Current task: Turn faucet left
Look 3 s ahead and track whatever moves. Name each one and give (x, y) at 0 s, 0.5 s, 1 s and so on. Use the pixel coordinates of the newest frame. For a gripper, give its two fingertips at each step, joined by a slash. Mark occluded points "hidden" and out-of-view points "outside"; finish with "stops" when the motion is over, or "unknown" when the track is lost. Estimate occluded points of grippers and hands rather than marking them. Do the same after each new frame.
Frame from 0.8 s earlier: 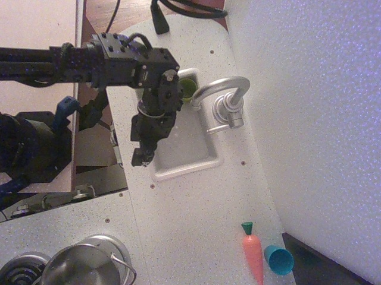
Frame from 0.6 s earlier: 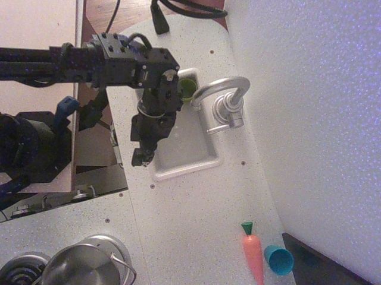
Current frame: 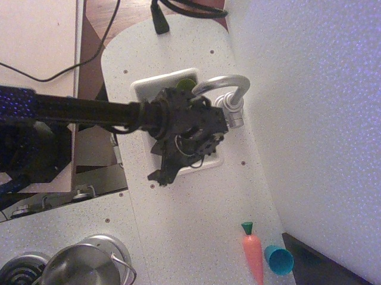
silver faucet: (224, 100) (224, 100) (226, 93) (226, 90) (229, 88) stops
black robot gripper: (149, 178)/(163, 185) (138, 184)/(152, 190) (150, 163)/(164, 174) (159, 165)/(171, 177) (155, 148)/(165, 164) (153, 129)/(160, 147) (157, 132)/(165, 150)

